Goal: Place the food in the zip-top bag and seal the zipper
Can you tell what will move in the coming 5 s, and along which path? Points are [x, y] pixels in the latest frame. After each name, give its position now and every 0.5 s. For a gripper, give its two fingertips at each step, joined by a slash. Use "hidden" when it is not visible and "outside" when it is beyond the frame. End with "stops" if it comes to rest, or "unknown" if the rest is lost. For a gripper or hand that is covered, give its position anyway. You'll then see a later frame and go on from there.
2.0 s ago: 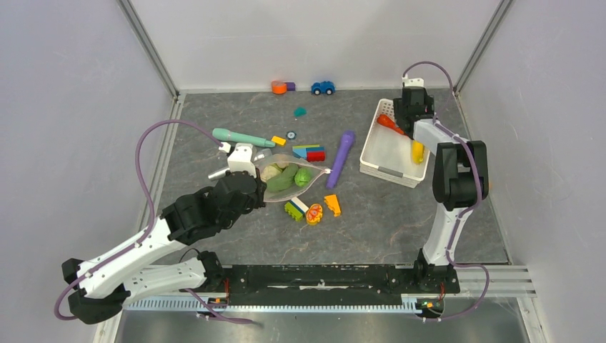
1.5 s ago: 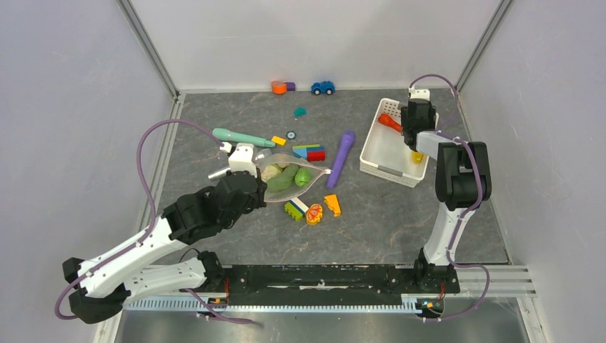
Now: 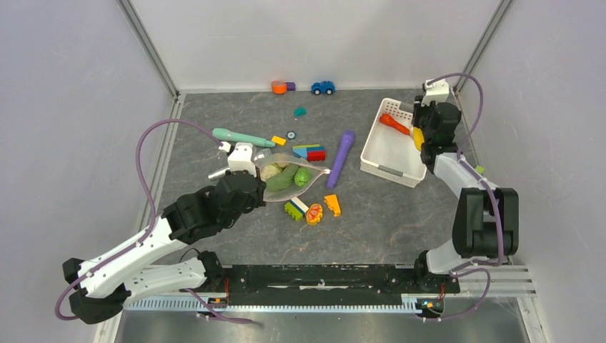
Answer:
yellow toy banana: [419, 138] [371, 135] [313, 172] [296, 171] [282, 171] [286, 173] [286, 177] [280, 172] [276, 174] [282, 168] [287, 163]
robot's left gripper: [263, 183]/[263, 183] [264, 183]/[264, 183] [264, 183]/[264, 183] [260, 183]/[260, 183] [259, 184]/[259, 184] [260, 184]/[260, 184] [261, 185]/[261, 185] [261, 185]/[261, 185] [260, 184]/[260, 184] [266, 180]/[266, 180] [272, 173]/[272, 173]
robot's right gripper: [416, 106]/[423, 105] [358, 117]/[363, 110] [304, 161]/[302, 151] [268, 177]/[266, 166] [265, 172]/[265, 163] [271, 176]/[271, 167] [271, 183]/[270, 174] [277, 184]/[278, 162] [283, 174]/[294, 144] [319, 133]/[344, 114] [324, 131]/[339, 116]

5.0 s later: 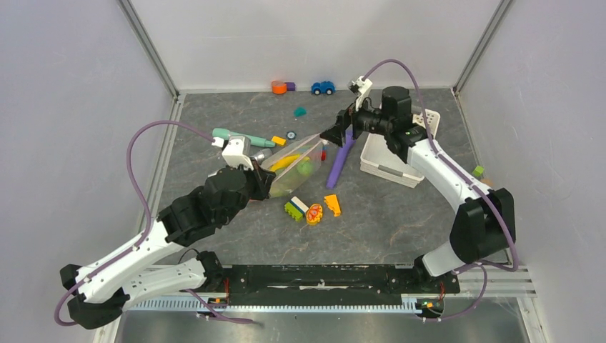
white toy garlic: hidden hidden hidden hidden hidden hidden hidden [388, 94] [320, 137] [290, 182] [284, 174]
robot's left gripper: [273, 173]/[273, 173] [261, 181]/[261, 181] stops
robot's right gripper: [325, 132]/[340, 117] [350, 126]/[364, 105] [383, 96]/[412, 89] [407, 119]/[429, 116] [410, 124]/[424, 122] [411, 127]/[422, 125] [421, 127]/[421, 127] [397, 102]/[397, 102] [319, 143]/[319, 143] [293, 193]/[293, 193] [289, 176]/[289, 176]

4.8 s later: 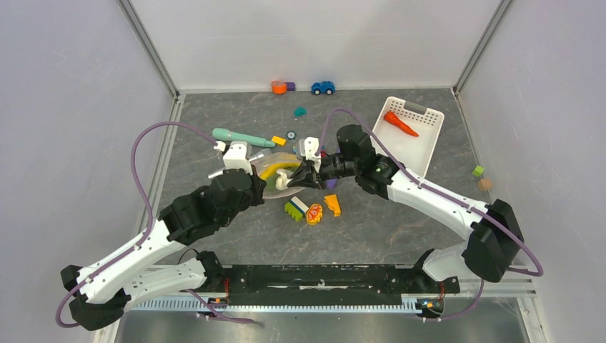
white toy garlic: [283, 179] [287, 162] [286, 166] [290, 168] stops
robot's right gripper: [288, 182]/[288, 182] [290, 166]/[291, 162] [285, 180]/[292, 155] [310, 169]/[324, 135] [340, 132]/[363, 109] [373, 113]/[397, 100] [382, 122]/[405, 113] [384, 120]/[405, 111] [382, 119]/[397, 105] [379, 118]/[390, 106] [382, 117]/[388, 112]

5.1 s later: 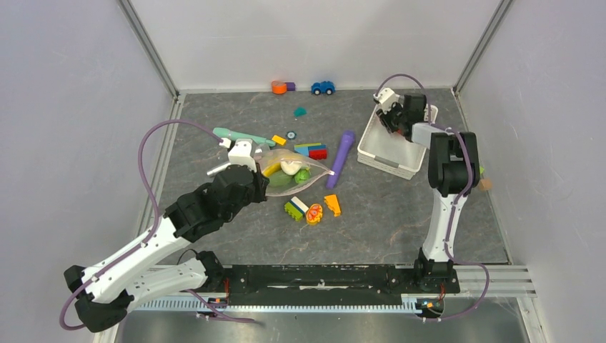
clear zip-top bag: [291, 172] [292, 173] [292, 174] [292, 175] [291, 177] [291, 177] [290, 177] [289, 178] [285, 182] [281, 186] [278, 189]
yellow toy banana: [282, 166] [283, 167] [283, 168] [284, 169] [285, 170] [285, 172] [285, 171] [284, 171] [279, 175] [274, 179] [271, 182]
orange-red toy carrot: [396, 124] [393, 107] [354, 135] [324, 169] [306, 181] [296, 176] [298, 177] [295, 174] [295, 179] [290, 184] [287, 188]
dark green toy cucumber: [282, 178] [284, 180] [284, 181] [285, 182] [286, 184] [286, 186] [285, 185] [285, 184] [281, 188] [276, 194] [272, 198]
light green round toy vegetable: [302, 175] [303, 177] [303, 178] [304, 179] [305, 179] hidden hidden [303, 182] [300, 186] [295, 192] [293, 195]
robot's left gripper: [267, 179]/[267, 179] [269, 181]/[269, 181] [269, 181]/[269, 181] [270, 182]/[270, 182] [275, 185]/[275, 185] [276, 186]/[276, 186] [275, 185]/[275, 185] [274, 185]/[274, 185] [268, 187]/[268, 187] [256, 193]/[256, 193] [254, 197]/[254, 197]
robot's right gripper: [384, 121]/[389, 116] [387, 106]/[394, 100] [341, 137]/[346, 127] [311, 188]/[309, 178] [296, 184]/[293, 172] [287, 182]/[286, 170] [289, 181]/[289, 170] [290, 189]/[291, 159] [307, 171]/[317, 139] [325, 203]/[334, 174] [321, 206]/[324, 187]

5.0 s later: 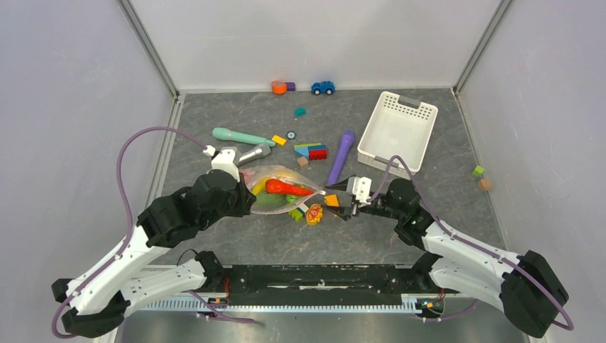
clear zip-top bag: [278, 190] [277, 191] [276, 191] [276, 191] [276, 193] [275, 194] [270, 190] [265, 191] [267, 194] stops
white toy garlic: hidden hidden hidden hidden hidden hidden [269, 181] [252, 191] [255, 196] stops
orange-red toy carrot: [287, 188] [285, 188] [283, 187] [284, 189] [284, 189] [282, 190] [268, 190] [249, 198] [250, 205] stops
robot's left gripper: [254, 197]/[254, 197] [252, 198]/[252, 198] [253, 200]/[253, 200] [253, 200]/[253, 200] [253, 201]/[253, 201] [249, 201]/[255, 202] [237, 173]/[265, 176] [284, 156]/[308, 175] [302, 161]/[310, 176] [308, 165]/[314, 176] [305, 169]/[307, 174]
robot's right gripper: [321, 205]/[324, 188] [318, 199]/[320, 188] [315, 195]/[317, 184] [317, 188]/[320, 177] [312, 190]/[312, 186] [313, 190]/[313, 190] [305, 177]/[305, 177] [302, 171]/[302, 171] [300, 176]/[300, 176] stops

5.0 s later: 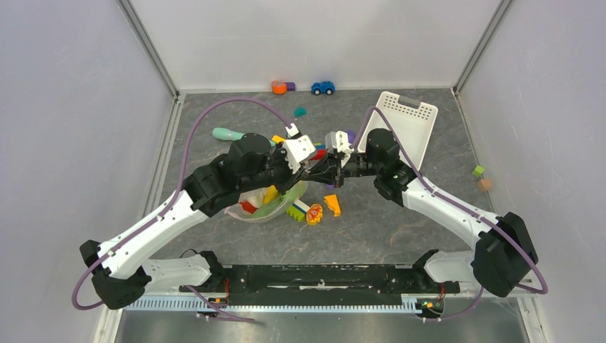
clear zip-top bag: [266, 196] [266, 196] [268, 194] [271, 191] [275, 186] [270, 188] [265, 190] [258, 195] [246, 219] [245, 215] [252, 199]
yellow toy banana: [272, 192] [272, 192] [273, 190] [279, 178] [278, 179] [273, 184] [267, 190] [262, 197] [261, 214] [259, 210] [265, 195]
white toy garlic: [255, 200] [255, 200] [256, 200] hidden hidden hidden hidden hidden hidden [235, 208] [235, 199]
orange-red toy carrot: [252, 208] [252, 207] [253, 207] [254, 203] [254, 203] [249, 200] [243, 196] [237, 197] [230, 222] [228, 218] [230, 210]
dark green toy cucumber: [266, 208] [266, 208] [268, 206] [274, 200] [273, 194] [266, 195] [260, 197] [253, 203] [250, 236] [244, 239] [244, 227]
light green round toy vegetable: [290, 194] [290, 193] [292, 190] [293, 182] [294, 176] [290, 180] [286, 185] [282, 194] [275, 229] [269, 238] hidden
pale toy cauliflower: hidden hidden hidden hidden hidden hidden hidden hidden [262, 198] [260, 191] [259, 174]
red round toy fruit: hidden hidden hidden hidden hidden hidden hidden hidden [242, 196] [242, 186] [239, 166]
robot's left gripper: [305, 169]/[307, 174] [307, 173]/[307, 173] [297, 174]/[297, 174] [278, 184]/[278, 184] [263, 185]/[263, 185] [244, 195]/[244, 195] [236, 196]/[236, 196] [208, 192]/[212, 192] [182, 193]/[213, 183] stops
robot's right gripper: [302, 177]/[302, 177] [302, 177]/[302, 177] [303, 169]/[303, 169] [304, 162]/[304, 162] [309, 153]/[309, 153] [315, 146]/[315, 146] [314, 148]/[314, 148] [292, 180]/[292, 180] [268, 219]/[268, 219] [261, 216]/[261, 216] [264, 221]/[263, 209]

